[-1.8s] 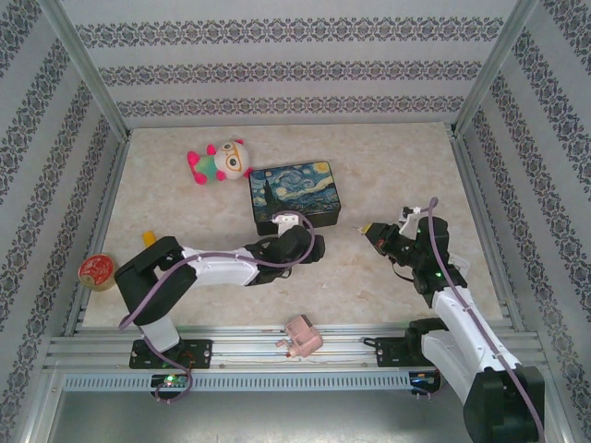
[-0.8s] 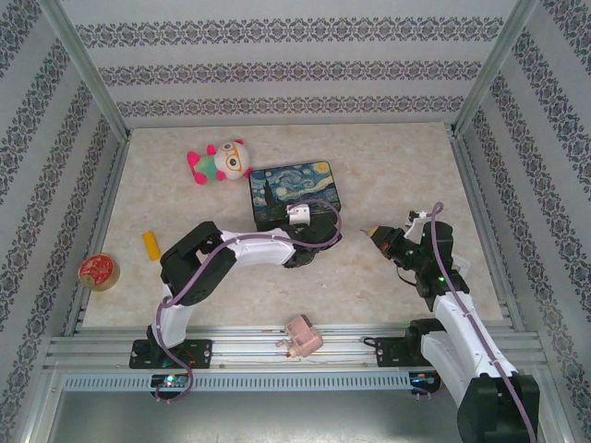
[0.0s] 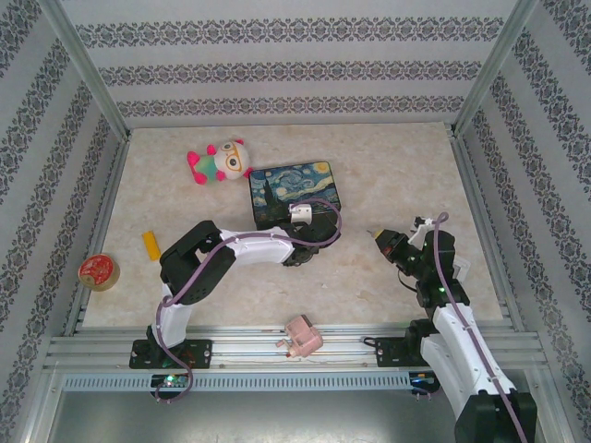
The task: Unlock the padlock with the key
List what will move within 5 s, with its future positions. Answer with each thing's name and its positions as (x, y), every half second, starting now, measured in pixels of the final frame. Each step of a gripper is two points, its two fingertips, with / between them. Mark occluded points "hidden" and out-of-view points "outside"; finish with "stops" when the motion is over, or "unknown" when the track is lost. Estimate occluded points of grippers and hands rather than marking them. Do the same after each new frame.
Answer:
Starry Night tin box: (295, 197) (295, 197) (295, 197) (298, 195) (302, 193) (304, 191) (301, 188) stops
small metal key: (371, 233) (371, 231) (370, 233) (362, 237) (354, 240) (346, 243) (339, 237) (336, 234) stops
robot's left gripper: (290, 235)/(305, 236) (292, 236)/(306, 236) (296, 235)/(304, 234) (310, 234)/(319, 233) (321, 234)/(329, 232) (323, 232)/(329, 229) (322, 225)/(327, 222) stops
robot's right gripper: (376, 233)/(376, 234) (376, 233)/(377, 233) (376, 234)/(376, 234) (369, 246)/(369, 246) (357, 246)/(358, 246) (350, 244)/(350, 244) (346, 239)/(346, 240) (340, 233)/(340, 233) (340, 236)/(340, 236) (338, 236)/(338, 237) (336, 238)/(336, 238)

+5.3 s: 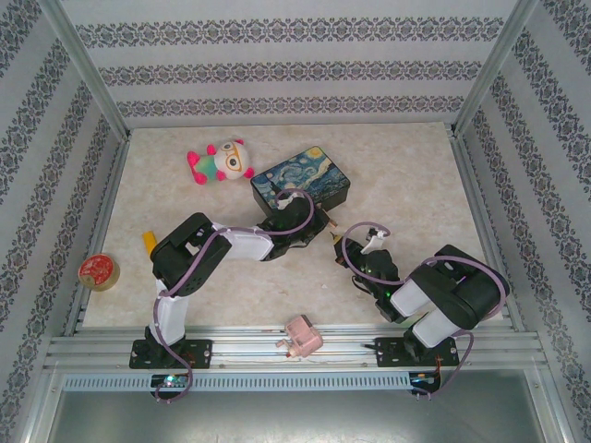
small brass padlock: (331, 223) (325, 223) (318, 222) hidden hidden hidden hidden hidden hidden hidden hidden
small metal key: (332, 234) (342, 238) (352, 241) (359, 241) (363, 239) (366, 237) (367, 236) stops
robot's left gripper: (325, 217)/(325, 217) (320, 222)/(327, 215) (291, 223)/(305, 216) (300, 212)/(318, 206) (297, 223)/(326, 211) (294, 216)/(320, 205) (290, 223)/(315, 215) (290, 229)/(309, 224) (291, 226)/(311, 223) (295, 225)/(311, 222) (296, 228)/(307, 226)
robot's right gripper: (338, 237)/(338, 237) (354, 228)/(354, 228) (367, 238)/(367, 238) (357, 242)/(357, 242) (371, 236)/(372, 237) (371, 238)/(371, 238) (371, 237)/(371, 238) stops

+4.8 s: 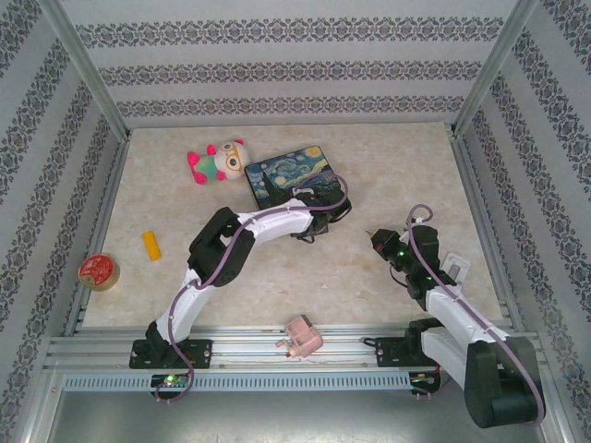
small metal key: (368, 233) (369, 232) (368, 235) (360, 238) (355, 236) (349, 234) (344, 229) (342, 224) (352, 224) stops
robot's left gripper: (295, 227)/(309, 225) (300, 227)/(307, 227) (315, 231)/(323, 229) (323, 234)/(329, 230) (328, 230)/(333, 225) (330, 228)/(335, 223) (332, 225)/(336, 220) (336, 220)/(338, 218) (330, 226)/(343, 208) (299, 223)/(319, 207) (280, 210)/(308, 196)
robot's right gripper: (373, 234)/(374, 234) (374, 233)/(374, 233) (374, 238)/(374, 238) (364, 241)/(364, 241) (358, 244)/(358, 244) (353, 236)/(353, 236) (348, 231)/(348, 231) (347, 228)/(347, 228) (357, 227)/(357, 227) (357, 230)/(358, 230) (352, 230)/(352, 230)

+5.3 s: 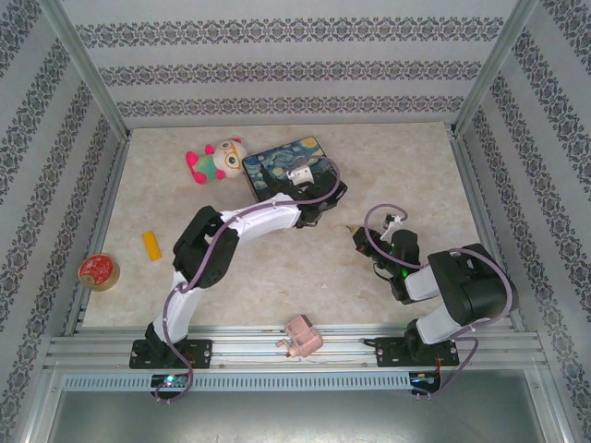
Starry Night tin box: (290, 174) (290, 174) (290, 174) (290, 174) (290, 174) (290, 174) (304, 183) (306, 180) stops
small brass padlock: hidden hidden hidden hidden hidden hidden hidden (327, 224) (333, 220) (337, 214) (339, 212)
robot's left gripper: (296, 204)/(322, 194) (290, 209)/(313, 201) (283, 218)/(301, 213) (286, 216)/(302, 214) (290, 214)/(303, 215) (296, 215)/(305, 215) (310, 226)/(318, 225) (321, 224)/(328, 220) (329, 220)/(335, 215) (333, 216)/(339, 210) (336, 214)/(340, 208)

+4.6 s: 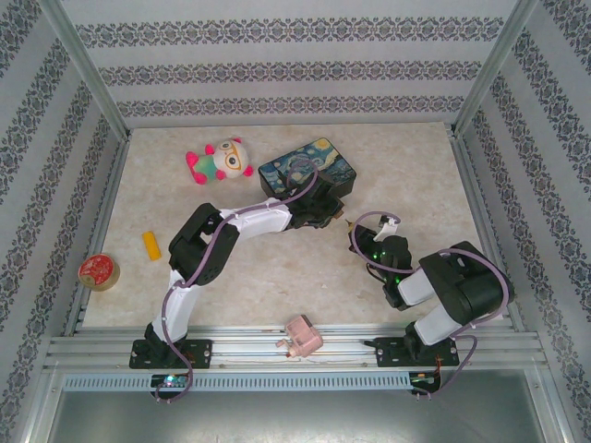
small metal key: (347, 221) (345, 217) (351, 214) (359, 212) (359, 209) (355, 211) stops
robot's left gripper: (334, 215)/(339, 209) (336, 214)/(341, 208) (339, 212)/(343, 207) (332, 217)/(342, 203) (321, 216)/(336, 206) (334, 199)/(346, 194) (345, 207)/(351, 204) (352, 204)/(352, 203) (354, 200)/(354, 200) (355, 198)/(355, 198) (349, 200)/(354, 193)
robot's right gripper: (352, 224)/(353, 225) (350, 220)/(350, 220) (349, 219)/(349, 220) (365, 215)/(365, 215) (366, 213)/(367, 213) (360, 211)/(360, 211) stops

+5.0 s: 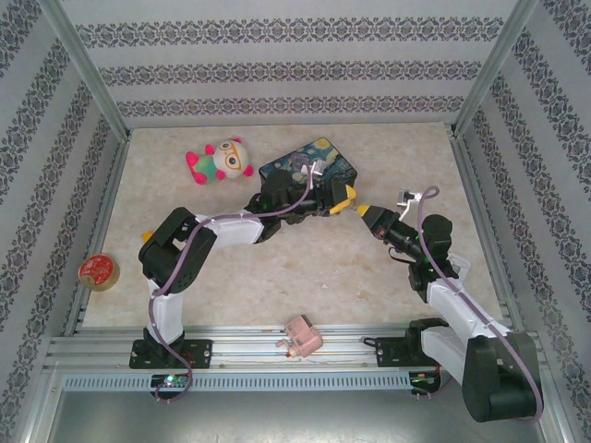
Starry Night tin box: (307, 176) (307, 176) (307, 176) (304, 175) (292, 172) (291, 171) stops
small metal key: (354, 209) (377, 224) (391, 234) (396, 236) (395, 236) stops
robot's left gripper: (349, 200)/(354, 193) (325, 200)/(348, 190) (323, 221)/(351, 213) (314, 215)/(339, 205) (275, 214)/(298, 204) (293, 201)/(315, 197) (288, 206)/(309, 203) (282, 209)/(306, 207) (275, 216)/(294, 215) (281, 213)/(294, 214) (283, 214)/(294, 214)
robot's right gripper: (358, 208)/(358, 208) (378, 225)/(378, 225) (398, 240)/(398, 240) (399, 238)/(399, 238) (398, 239)/(398, 239) stops

